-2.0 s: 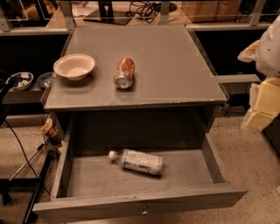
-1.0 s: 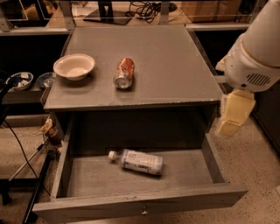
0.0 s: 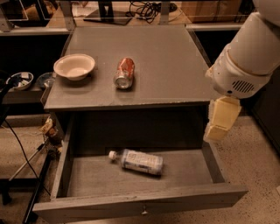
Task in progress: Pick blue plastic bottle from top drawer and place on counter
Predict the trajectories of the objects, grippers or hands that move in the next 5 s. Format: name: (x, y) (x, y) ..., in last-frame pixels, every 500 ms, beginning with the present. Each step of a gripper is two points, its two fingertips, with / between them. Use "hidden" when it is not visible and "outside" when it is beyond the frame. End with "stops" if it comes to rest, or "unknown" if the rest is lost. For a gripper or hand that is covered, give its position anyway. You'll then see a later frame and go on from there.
robot gripper with yellow fingers: (211, 141)/(206, 76) (201, 149)/(198, 86) (191, 155)/(190, 95) (180, 160)/(182, 103) (173, 165)/(176, 111) (167, 169)/(170, 118) (157, 175)/(161, 127) (150, 178)/(154, 133) (144, 179)/(148, 137) (141, 179)/(147, 139) (137, 183)/(143, 144)

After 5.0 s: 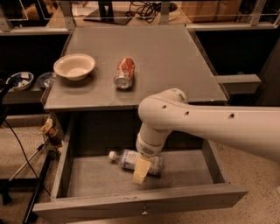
clear plastic bottle with blue label: (137, 162) (137, 162) (137, 162) (138, 162) (138, 162) (138, 162) (139, 163) (147, 157) (157, 154) (165, 150) (171, 147)
robot gripper with yellow fingers: (137, 183)/(143, 144) (138, 181)/(144, 143) (139, 179)/(144, 146) (140, 176)/(144, 151) (140, 173)/(145, 155) (141, 173)/(145, 156) (142, 173)/(146, 156) (150, 168)/(155, 150) (160, 165)/(164, 147) (168, 162)/(172, 143) (174, 157)/(178, 139)

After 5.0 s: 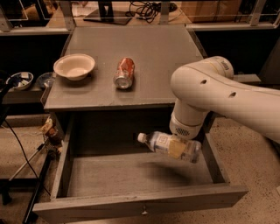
clear plastic bottle with blue label: (171, 147) (181, 137) (190, 128) (198, 118) (206, 109) (195, 102) (185, 95) (192, 82) (191, 77) (186, 76) (181, 74)
robot gripper with yellow fingers: (174, 157)/(178, 139) (185, 150)/(189, 129) (192, 141)/(197, 120) (199, 132)/(203, 110) (205, 123)/(210, 100) (194, 115)/(199, 93) (185, 106)/(189, 86) (191, 94)/(196, 74) (190, 88)/(195, 69) (185, 86)/(190, 68) (181, 84)/(185, 66)

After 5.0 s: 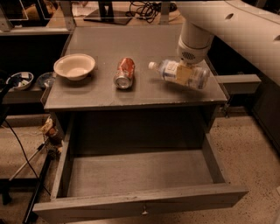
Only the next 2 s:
clear plastic bottle with blue label: (181, 74) (176, 77) (172, 81) stops
robot gripper with yellow fingers: (181, 84)/(185, 66) (177, 87)/(181, 69) (173, 90)/(178, 73) (173, 90)/(178, 72) (172, 92)/(178, 69)

